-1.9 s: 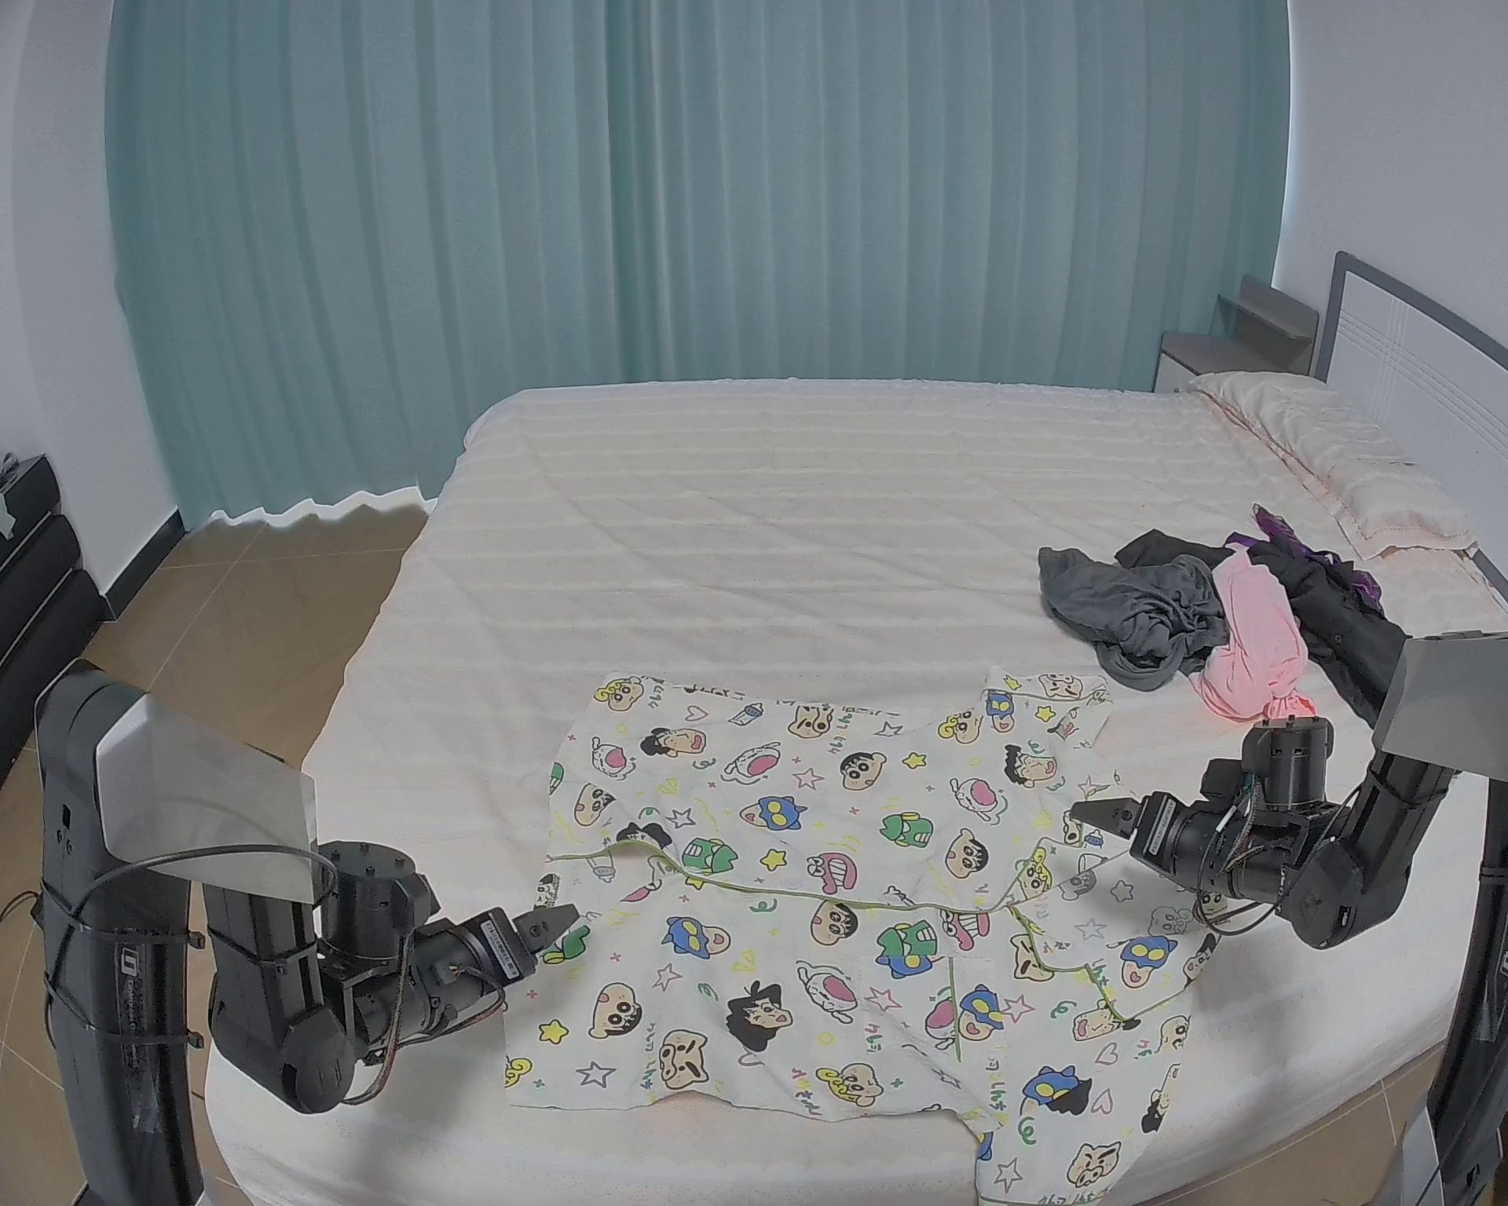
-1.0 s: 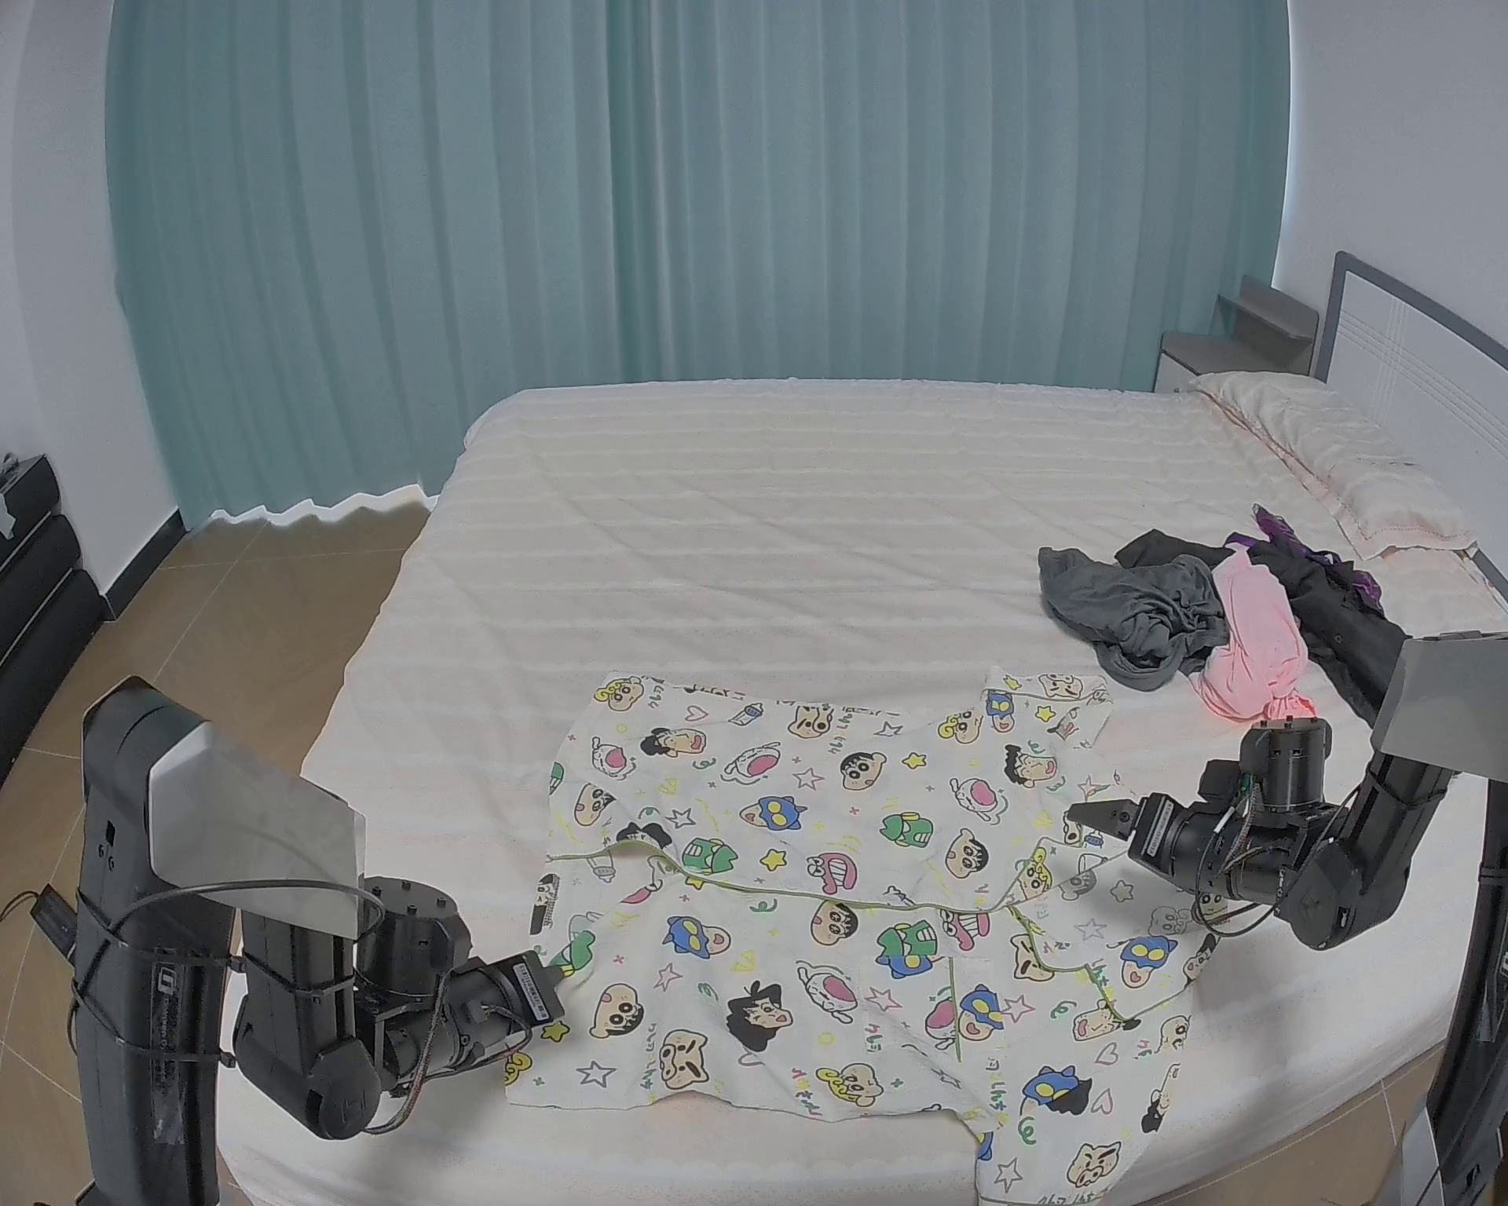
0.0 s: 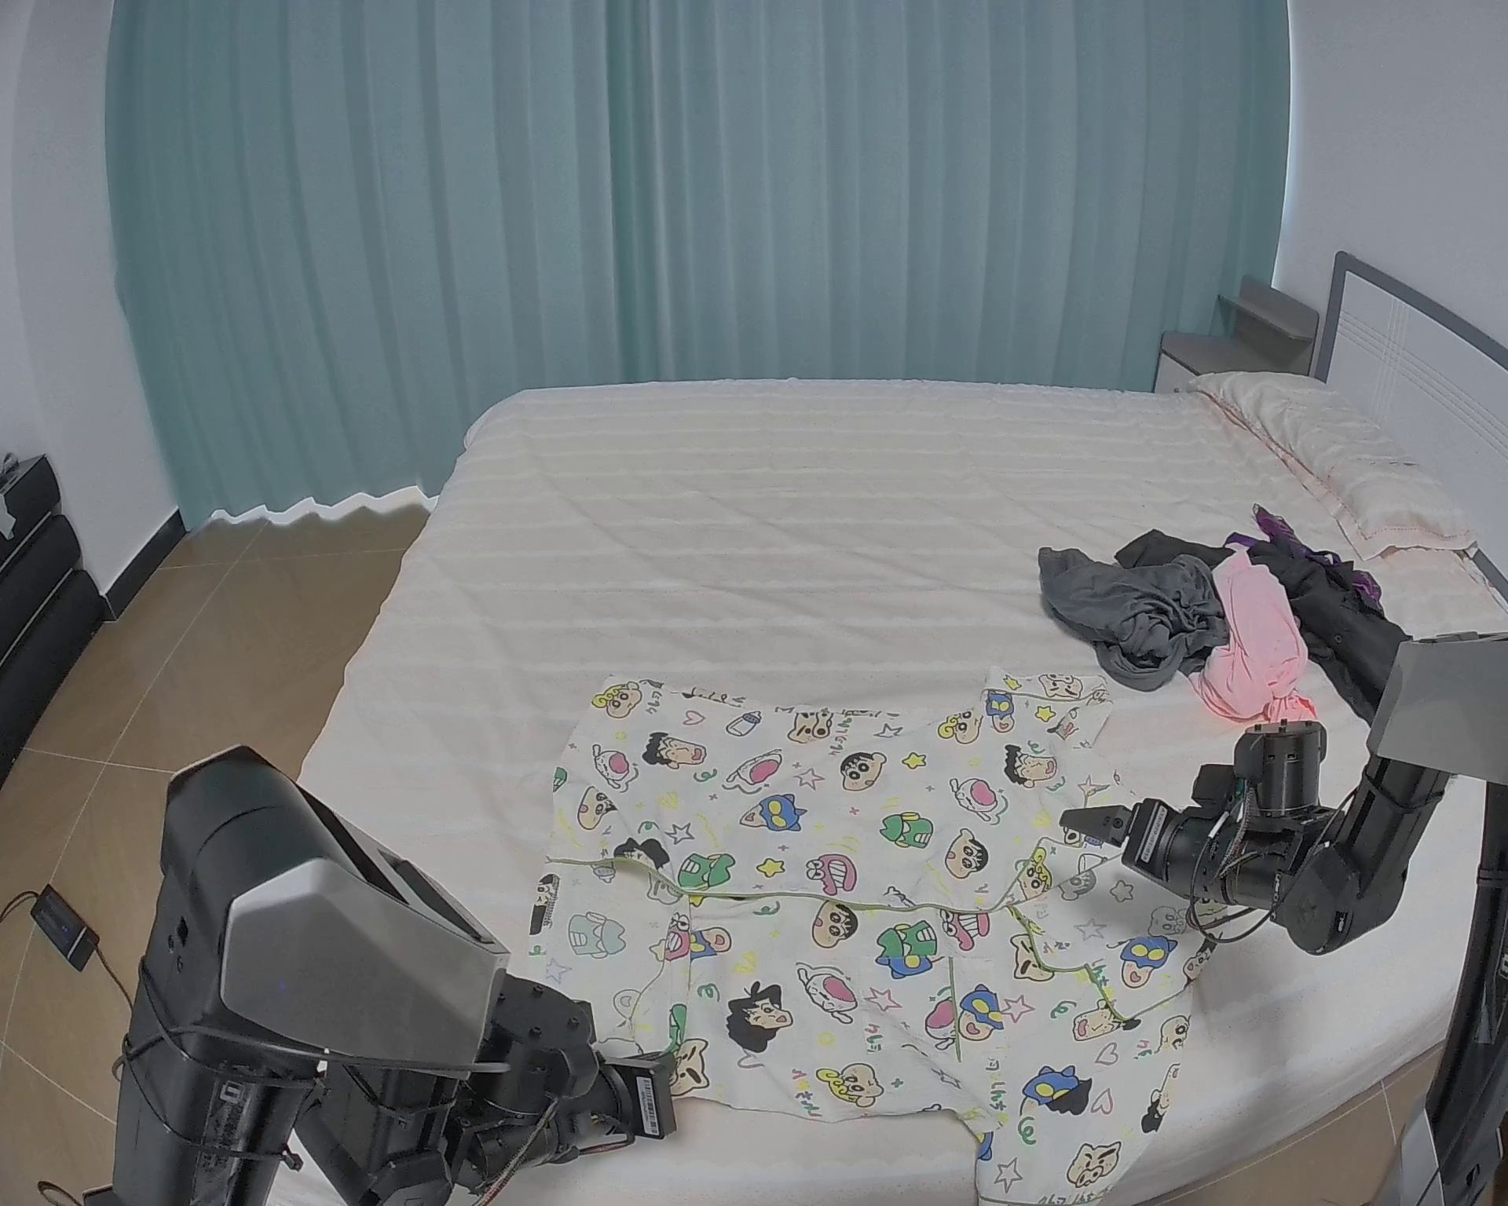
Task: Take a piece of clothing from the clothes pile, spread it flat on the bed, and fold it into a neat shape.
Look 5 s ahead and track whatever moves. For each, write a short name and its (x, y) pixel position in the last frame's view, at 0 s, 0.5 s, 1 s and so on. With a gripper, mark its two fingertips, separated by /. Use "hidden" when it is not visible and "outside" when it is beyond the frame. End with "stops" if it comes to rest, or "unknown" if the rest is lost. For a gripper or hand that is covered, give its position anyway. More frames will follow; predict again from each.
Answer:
robot's left gripper: (661, 1061)/(666, 1061) (616, 1061)/(727, 1071) (624, 1030)/(731, 1012) (601, 1045)/(682, 978) (615, 1036)/(698, 953) (615, 1046)/(707, 971) (616, 1059)/(711, 987) (654, 1031)/(659, 1027) (629, 994)/(634, 991) (564, 901)/(569, 900) (523, 883)/(527, 881)

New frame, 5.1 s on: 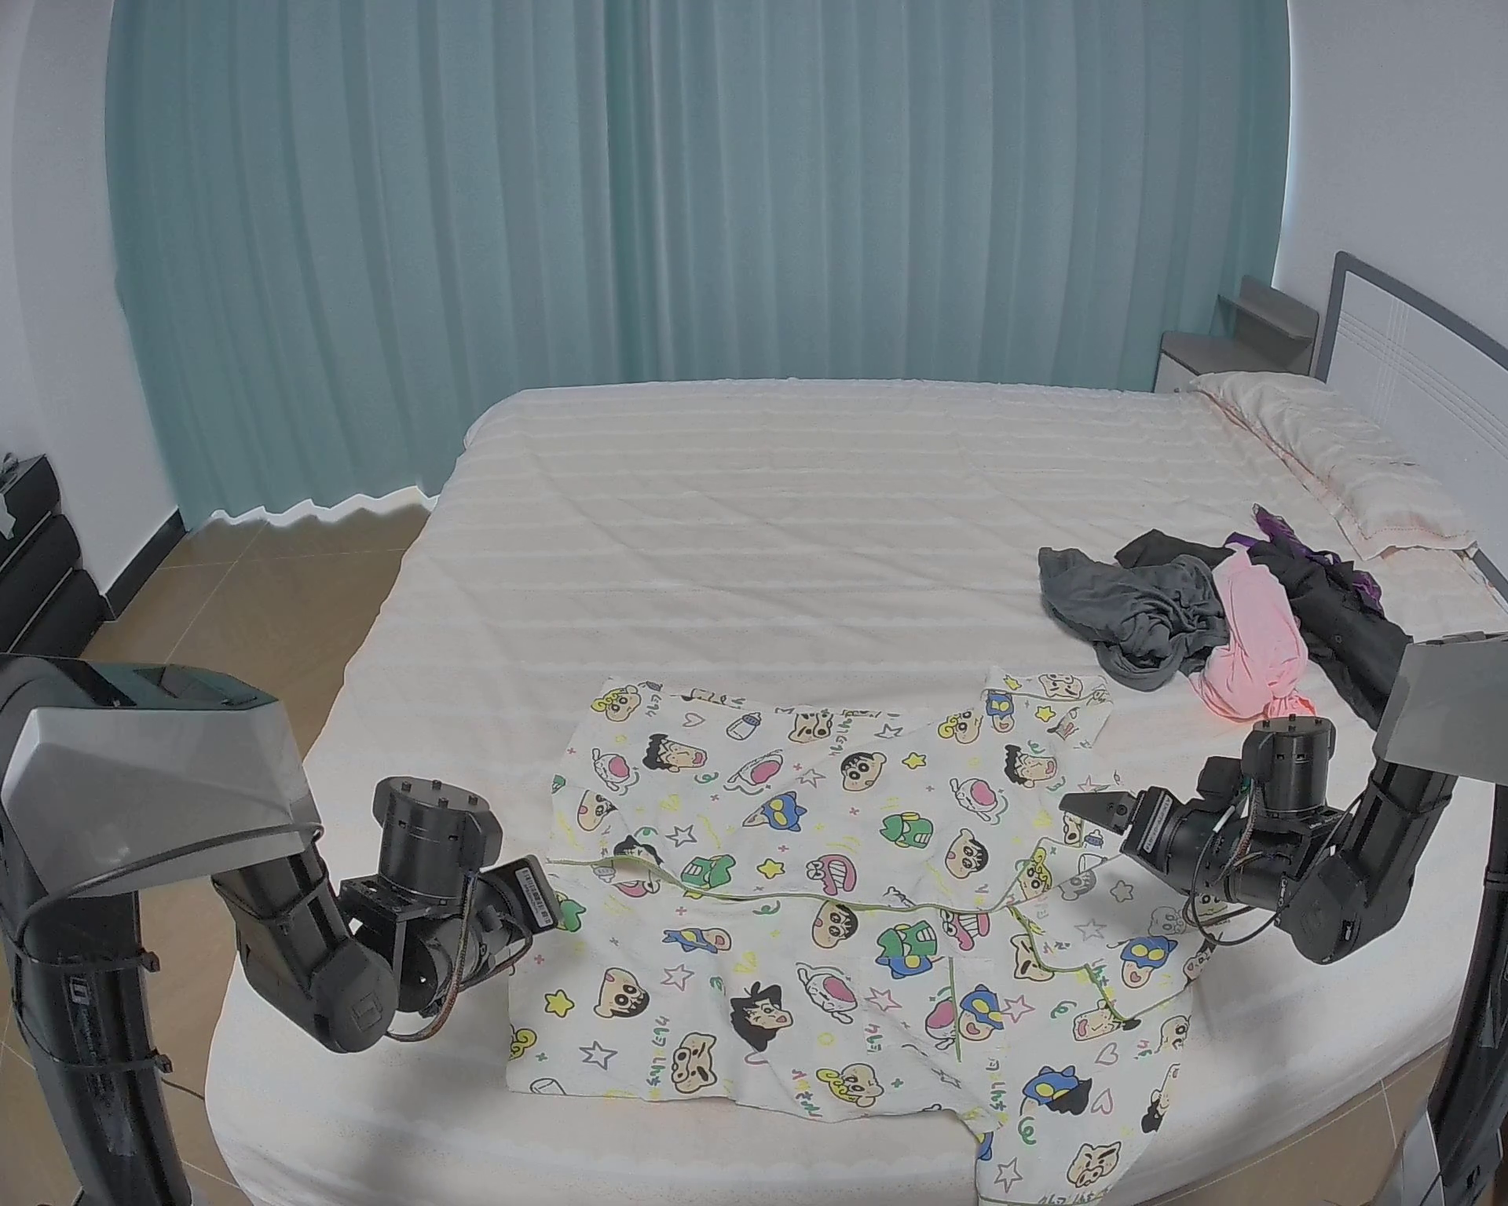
cartoon print pajama shirt: (865, 919) (865, 919) (865, 919) (865, 915) (866, 894) (866, 874) (866, 858) stops
robot's left gripper: (519, 890)/(524, 888) (505, 889)/(516, 885) (447, 936)/(533, 894) (505, 1024)/(568, 952) (489, 1053)/(566, 990) (529, 1021)/(619, 963) (537, 1013)/(635, 967) (542, 989)/(567, 979) (508, 1000)/(512, 998) (454, 1009)/(458, 1008) (469, 1015)/(473, 1014)
robot's right gripper: (1065, 801)/(1123, 845) (1065, 801)/(1123, 844) (1067, 800)/(1125, 843) (1097, 806)/(1154, 851) (1140, 872)/(1190, 934) (1131, 878)/(1182, 936) (1123, 891)/(1175, 948) (1123, 900)/(1179, 955) (1098, 997)/(1173, 1031) (1063, 1023)/(1141, 1049) (1093, 1030)/(1106, 1033)

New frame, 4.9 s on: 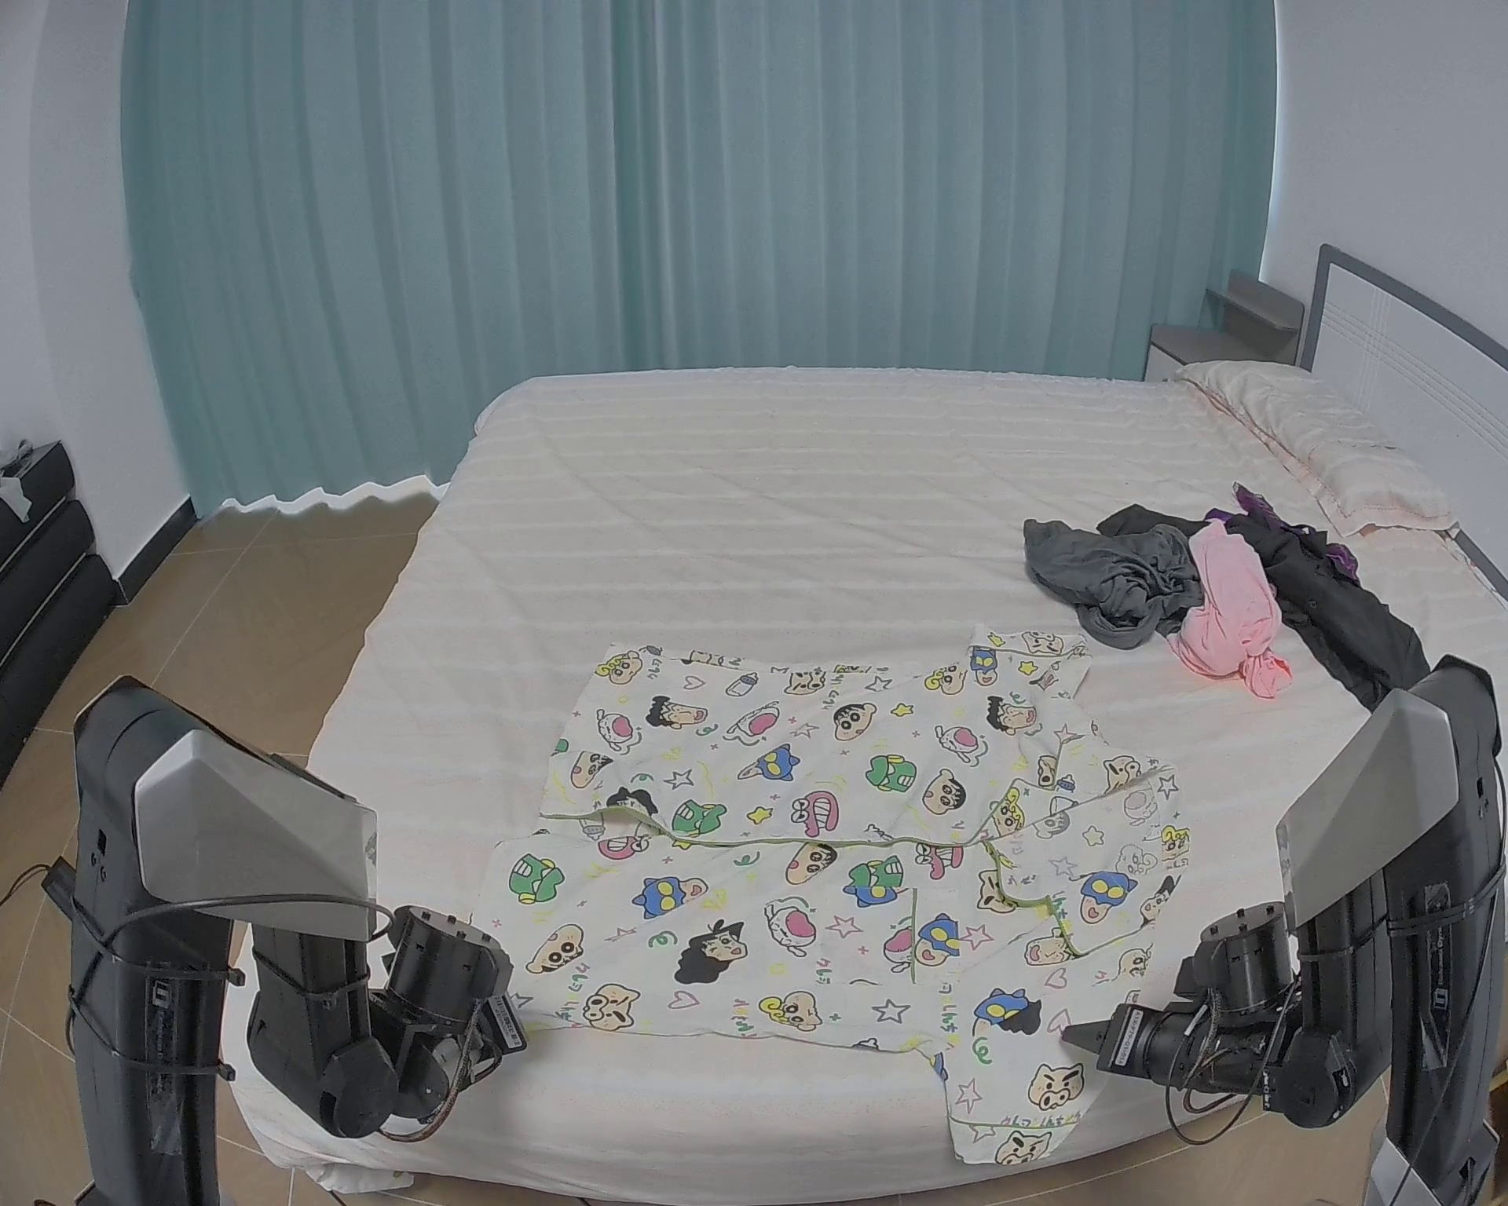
robot's left gripper: (468, 1014)/(472, 1013) (483, 1032)/(488, 1031) (498, 1051)/(503, 1050) (505, 1052)/(510, 1052) (507, 1053)/(512, 1053) (509, 1052)/(514, 1052) (510, 1050)/(516, 1049) (517, 1034)/(523, 1033) (527, 1025)/(532, 1024) (539, 1036)/(544, 1035) (518, 1017)/(522, 1017)
robot's right gripper: (1074, 1033)/(1115, 1043) (1145, 968)/(1148, 969) (1193, 957)/(1196, 958) (1100, 1067)/(1172, 1057) (1041, 1123)/(1129, 1087) (1023, 1110)/(1114, 1077) (1082, 1074)/(1087, 1073) (1146, 973)/(1150, 973) (1113, 968)/(1196, 961) (1132, 1005)/(1205, 977) (1114, 1013)/(1150, 996)

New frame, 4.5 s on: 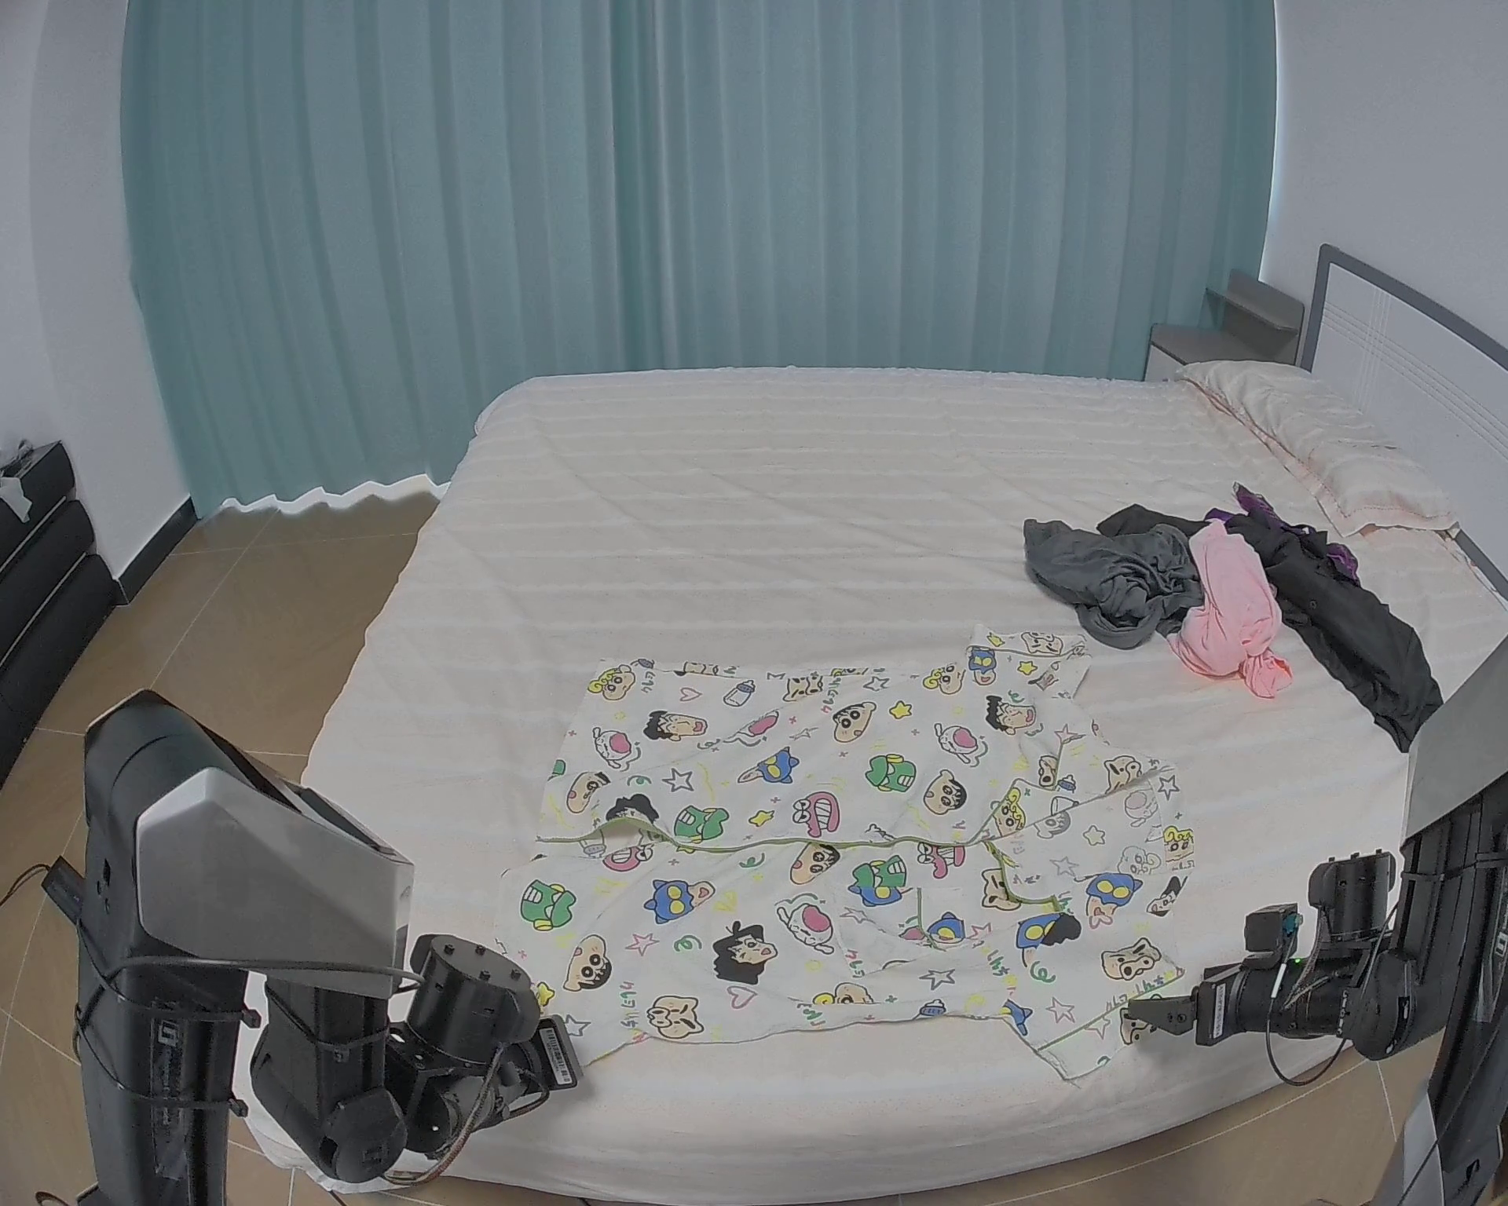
cartoon print pajama shirt: (860, 855) (860, 859) (860, 863) (860, 871) (861, 891) (861, 901) (859, 921) (858, 953) (858, 976) (792, 981) (755, 997)
robot's left gripper: (539, 1036)/(544, 1035) (518, 1017)/(522, 1017) (514, 1028)/(518, 1027) (500, 1053)/(504, 1053) (508, 1099)/(513, 1099) (472, 1112)/(561, 1124) (442, 1034)/(548, 1035) (458, 969)/(552, 933) (467, 973)/(560, 934) (499, 1011)/(594, 973) (503, 1020)/(590, 966)
robot's right gripper: (1132, 1005)/(1205, 977) (1114, 1013)/(1150, 996) (1137, 1025)/(1141, 1024) (1154, 1074)/(1157, 1073) (1181, 1094)/(1185, 1093) (1164, 1115)/(1215, 1094) (1163, 1056)/(1237, 1039) (1162, 977)/(1226, 983) (1169, 957)/(1231, 967) (1169, 931)/(1229, 950) (1138, 807)/(1200, 856)

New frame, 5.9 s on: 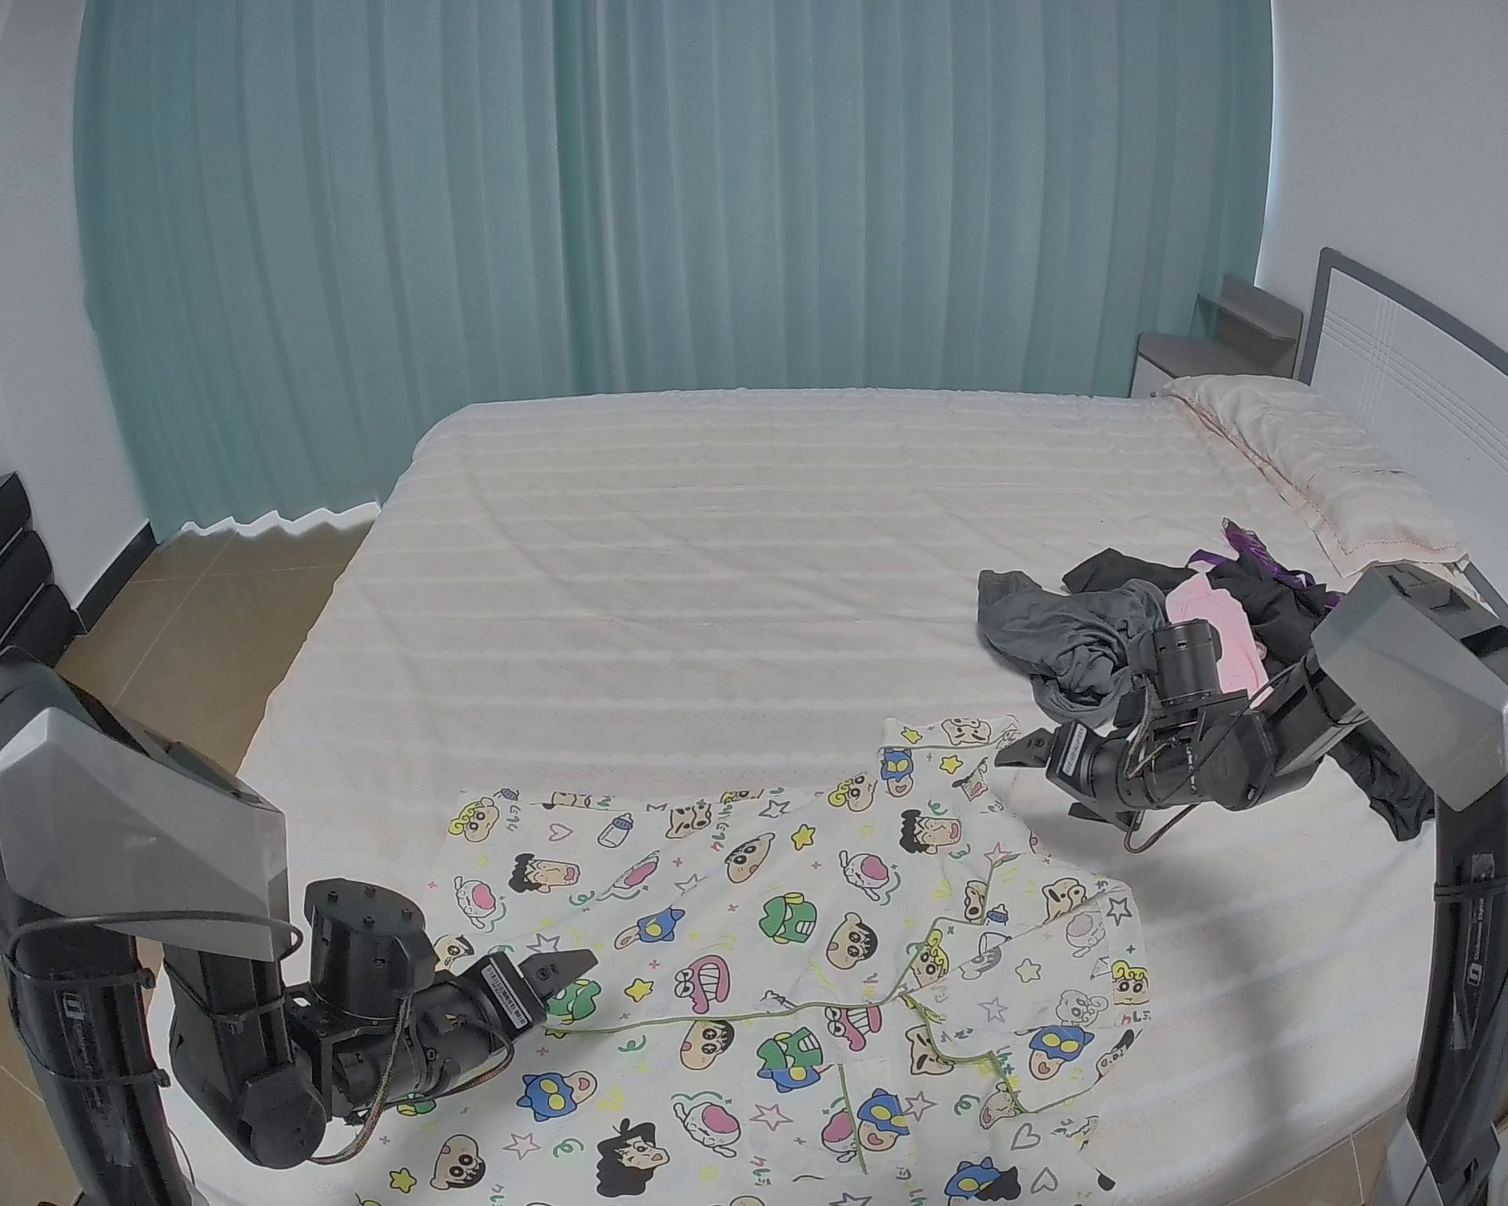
robot's left gripper: (507, 1020)/(587, 965) (501, 1045)/(581, 994) (501, 1050)/(581, 999) (500, 1050)/(581, 1000) (500, 1051)/(581, 1001) (499, 1052)/(580, 1002) (500, 1052)/(580, 1002) (500, 1052)/(581, 1002) (500, 1051)/(580, 1000) (491, 1033)/(569, 980) (451, 913)/(529, 858)
robot's right gripper: (998, 765)/(1069, 810) (958, 813)/(1035, 827) (1026, 842)/(1029, 842) (1010, 834)/(1071, 856) (1014, 701)/(1079, 746) (965, 732)/(1030, 773) (995, 756)/(998, 758) (1009, 697)/(1011, 699) (1011, 686)/(1024, 701) (1024, 612)/(1078, 667) (1039, 687)/(1097, 743)

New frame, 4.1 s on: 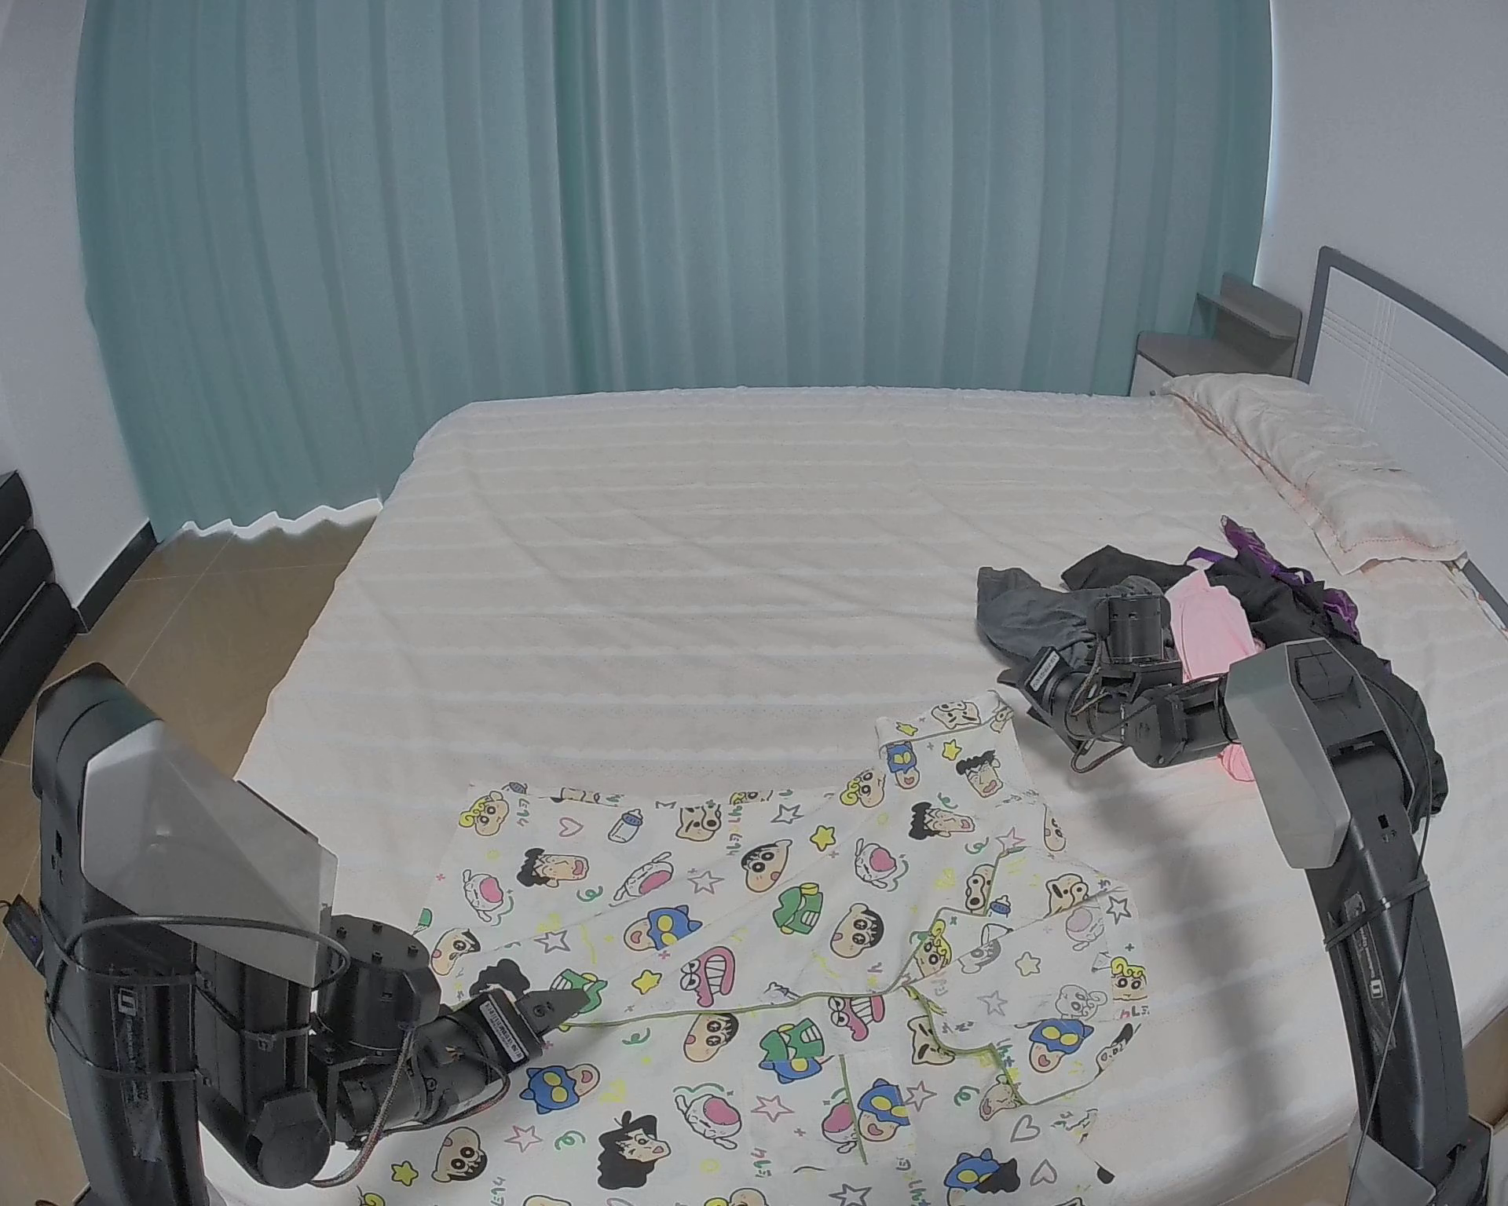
robot's left gripper: (500, 1051)/(580, 1000) (484, 1018)/(561, 962) (454, 886)/(531, 830) (464, 744)/(538, 695) (447, 797)/(520, 764) (455, 818)/(528, 787) (483, 805)/(486, 804) (462, 763)/(465, 762) (456, 752)/(463, 748) (409, 789)/(479, 750) (401, 916)/(473, 876)
robot's right gripper: (1006, 673)/(1041, 712) (1027, 619)/(1082, 673) (1039, 700)/(1099, 755) (1031, 737)/(1095, 793) (1021, 765)/(1086, 818) (1019, 765)/(1083, 819) (1017, 769)/(1080, 823) (1016, 757)/(1077, 811) (1015, 765)/(1076, 818) (1023, 765)/(1085, 819) (1044, 796)/(1107, 850)

